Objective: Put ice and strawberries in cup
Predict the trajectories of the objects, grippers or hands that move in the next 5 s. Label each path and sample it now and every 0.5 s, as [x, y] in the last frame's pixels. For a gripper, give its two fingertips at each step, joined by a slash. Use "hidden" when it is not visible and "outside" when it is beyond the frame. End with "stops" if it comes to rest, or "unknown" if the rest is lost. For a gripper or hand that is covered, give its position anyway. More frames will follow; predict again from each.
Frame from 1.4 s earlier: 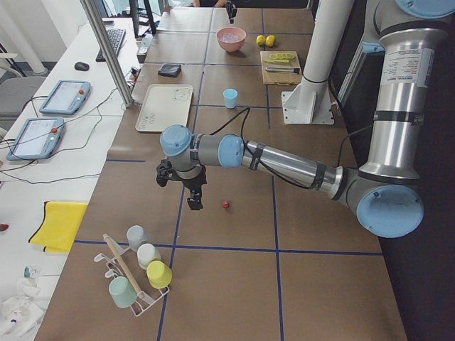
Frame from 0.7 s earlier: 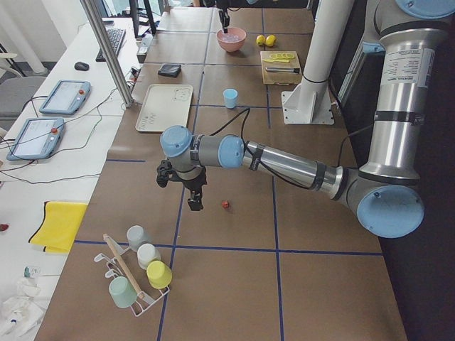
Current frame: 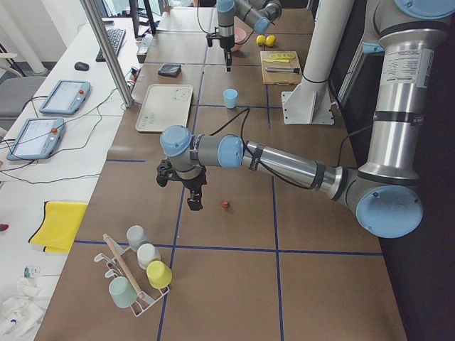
clear ice cube: [228, 70] [229, 78] [230, 86] [231, 91] [232, 91] hidden hidden hidden hidden hidden hidden
robot's left gripper: [200, 208]/[204, 185] [201, 208]/[205, 185] [201, 208]/[205, 186] [201, 208]/[205, 186] [201, 208]/[205, 186] [201, 208]/[205, 186] [201, 208]/[205, 186] [202, 207]/[206, 185] [207, 205]/[209, 184] [218, 209]/[219, 189] [222, 209]/[223, 191]
robot's right gripper: [229, 73]/[228, 71] [229, 85]/[229, 83] [230, 92]/[230, 90] [232, 94]/[231, 91] [232, 94]/[231, 91] [232, 93]/[231, 91] [231, 93]/[230, 89] [229, 87]/[228, 79] [223, 67]/[221, 58] [214, 48]/[212, 40] [212, 41]/[209, 33]

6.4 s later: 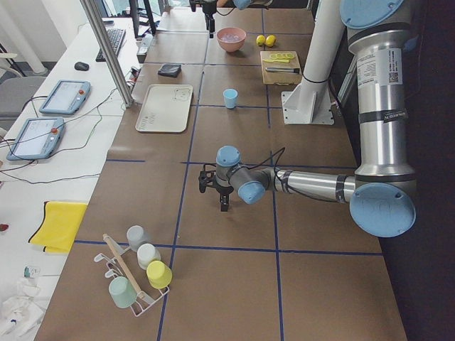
red strawberry: hidden hidden [225, 205] [226, 200] [227, 190] [228, 181] [224, 149] [222, 121] [222, 101] [223, 94] [225, 93]
robot's left gripper: [224, 210]/[224, 194] [224, 210]/[225, 196] [225, 208]/[225, 201] [227, 205]/[227, 199] [228, 192]/[228, 186] [229, 175]/[229, 169] [220, 144]/[221, 139] [226, 117]/[226, 113] [222, 101]/[222, 97] [225, 93]/[225, 90] [228, 93]/[227, 89]
robot's right gripper: [212, 40]/[209, 32] [212, 40]/[209, 32] [212, 40]/[209, 32] [212, 39]/[209, 31] [211, 35]/[209, 27] [210, 28]/[207, 20] [211, 16]/[207, 8] [216, 9]/[212, 2] stops

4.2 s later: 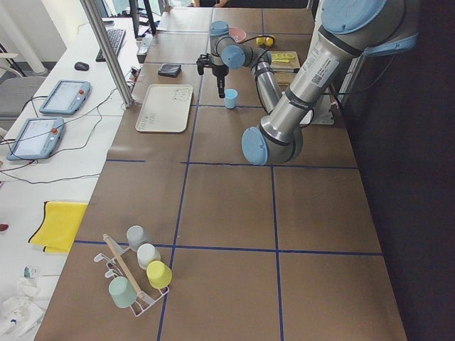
robot's left gripper: [222, 96]/[222, 93] [225, 93]/[225, 90] [227, 93]/[227, 89] [227, 93]/[227, 89] [229, 93]/[229, 89] [231, 95]/[230, 85] [230, 93]/[230, 81] [218, 99]/[219, 88] [202, 121]/[206, 109] [193, 153]/[200, 139] [196, 196]/[202, 176]

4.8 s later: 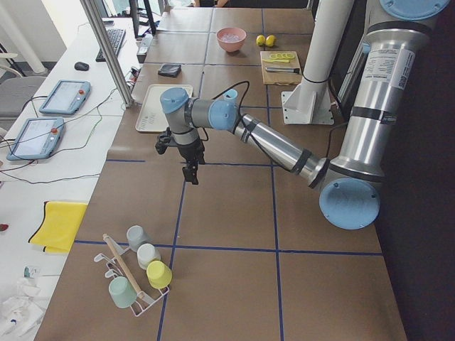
robot's left gripper: [196, 183]/[202, 165] [192, 223]/[198, 201] [194, 246]/[199, 221] [190, 256]/[194, 230] [190, 255]/[195, 230] [197, 255]/[201, 229] stops

